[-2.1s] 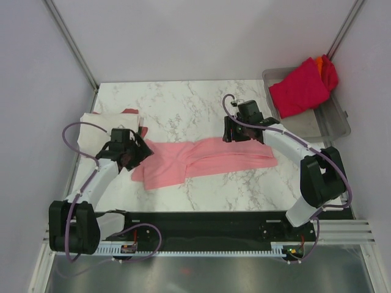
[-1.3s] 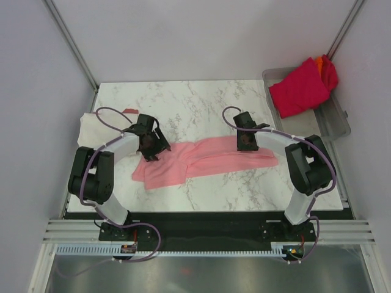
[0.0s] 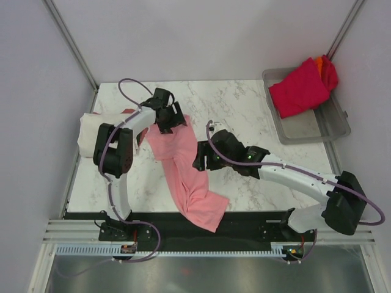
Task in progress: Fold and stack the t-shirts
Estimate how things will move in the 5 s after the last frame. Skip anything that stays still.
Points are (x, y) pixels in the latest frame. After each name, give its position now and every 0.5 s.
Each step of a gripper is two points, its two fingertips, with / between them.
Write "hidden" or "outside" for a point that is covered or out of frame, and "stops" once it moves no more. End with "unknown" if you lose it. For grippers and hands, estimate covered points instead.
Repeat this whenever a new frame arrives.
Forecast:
pink t-shirt: (187, 171) (187, 171) (187, 171) (196, 160) (209, 147) (212, 142) (212, 142) (212, 142) (212, 142) (209, 142) (207, 142)
robot's left gripper: (173, 131)/(186, 125) (159, 127)/(174, 120) (150, 146)/(165, 138) (149, 152)/(164, 145) (151, 161)/(166, 155) (157, 166)/(171, 160) (172, 176)/(186, 172) (180, 177)/(191, 173) (195, 171)/(201, 168) (195, 170)/(195, 170) (184, 173)/(189, 171)
robot's right gripper: (193, 166)/(206, 163) (198, 131)/(207, 132) (194, 130)/(201, 133) (190, 132)/(190, 132) (222, 105)/(222, 105) (221, 95)/(227, 103) (234, 121)/(243, 127) (236, 155)/(244, 158) (235, 159)/(243, 161) (231, 165)/(239, 166) (226, 185)/(235, 186)

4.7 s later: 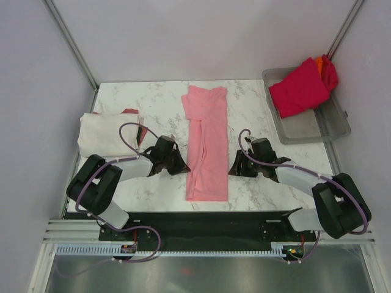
pink t-shirt: (207, 142) (207, 142) (207, 142) (208, 144) (209, 145) (209, 145) (209, 146) (210, 146) (209, 136) (209, 127) (209, 124)
robot's left gripper: (189, 170)/(189, 170) (179, 181)/(184, 178) (186, 188)/(190, 187) (185, 190)/(185, 190) (182, 195)/(188, 193) (190, 202)/(195, 201) (193, 203)/(193, 203) (192, 202)/(192, 202) (192, 177)/(192, 177) (190, 140)/(190, 140) (192, 118)/(195, 116)
robot's right gripper: (229, 173)/(238, 174) (225, 191)/(234, 192) (225, 197)/(226, 197) (231, 198)/(231, 198) (232, 199)/(232, 199) (232, 199)/(232, 199) (233, 200)/(233, 200) (234, 200)/(234, 200) (232, 174)/(232, 174) (229, 133)/(229, 133) (227, 116)/(230, 117)

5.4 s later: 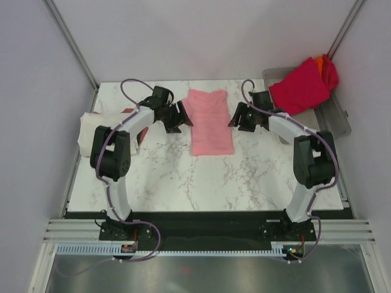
pink t-shirt: (210, 122) (210, 122) (210, 122) (210, 122) (209, 123) (208, 142) (208, 154) (208, 151) (207, 141) (206, 136) (206, 136)
robot's left gripper: (182, 132)/(193, 126) (182, 156)/(193, 152) (188, 158)/(197, 155) (191, 157)/(197, 155) (196, 154)/(196, 154) (191, 176)/(191, 176) (192, 189)/(192, 189) (191, 165)/(191, 165) (189, 128)/(189, 128) (184, 122)/(194, 113) (167, 127)/(183, 120)
robot's right gripper: (229, 126)/(239, 129) (232, 153)/(240, 156) (228, 150)/(234, 153) (228, 151)/(230, 152) (228, 153)/(228, 153) (232, 172)/(232, 172) (238, 180)/(238, 180) (236, 154)/(236, 154) (230, 125)/(230, 125) (223, 116)/(235, 121) (227, 126)/(242, 129)

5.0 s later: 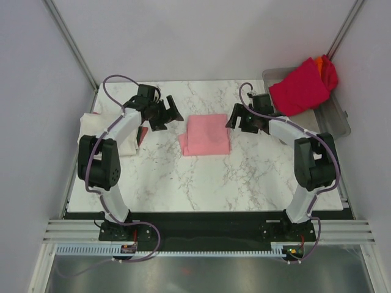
pink t-shirt: (206, 136) (206, 136) (206, 136) (206, 136) (206, 136) (206, 136) (206, 136) (206, 136) (206, 136) (202, 134) (181, 134)
pile of folded cream, green and red t-shirts: (110, 134) (110, 134) (111, 134) (124, 135) (138, 136) stops
robot's left gripper: (167, 127)/(183, 120) (142, 138)/(157, 136) (135, 137)/(141, 137) (152, 140)/(152, 140) (165, 138)/(172, 138) (171, 129)/(189, 126) (182, 134)/(197, 131) (185, 131)/(196, 127) (193, 130)/(194, 130) (191, 129)/(191, 129) (176, 126)/(176, 126)
robot's right gripper: (227, 126)/(242, 129) (228, 137)/(242, 140) (226, 132)/(239, 136) (226, 133)/(240, 136) (227, 134)/(241, 137) (224, 131)/(235, 135) (221, 124)/(230, 128) (221, 125)/(227, 128) (221, 128)/(222, 129) (219, 129)/(219, 129) (205, 130)/(205, 130)

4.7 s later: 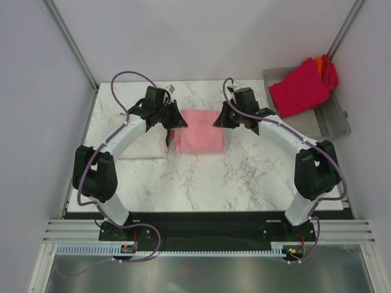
pink t-shirt: (200, 132) (164, 136) (139, 138) (135, 138) (135, 138) (135, 138) (135, 138) (135, 138) (135, 138) (135, 138) (131, 138)
robot's left gripper: (186, 125)/(186, 125) (147, 125)/(147, 125) (116, 132)/(116, 132) (114, 127)/(128, 117) (118, 112)/(132, 102) (145, 122)/(154, 112) (154, 130)/(161, 120) (161, 127)/(171, 120) (180, 138)/(192, 135) (179, 142)/(190, 140) (166, 138)/(175, 135)
robot's right gripper: (216, 125)/(216, 125) (182, 134)/(182, 134) (149, 134)/(149, 134) (153, 120)/(170, 121) (195, 111)/(211, 112) (224, 137)/(238, 137) (229, 143)/(242, 143) (232, 143)/(246, 143) stops

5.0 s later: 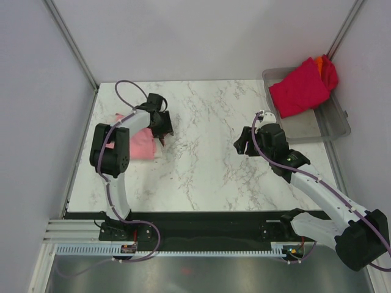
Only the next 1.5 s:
pink t-shirt: (130, 138) (116, 140) stops
pile of folded cream, green and red t-shirts: (134, 137) (120, 139) stops
robot's left gripper: (163, 138)/(172, 135) (148, 142)/(159, 138) (153, 143)/(171, 140) (150, 163)/(167, 161)
robot's right gripper: (235, 144)/(247, 144) (235, 145)/(250, 145) (242, 145)/(261, 146) (251, 158)/(270, 161)

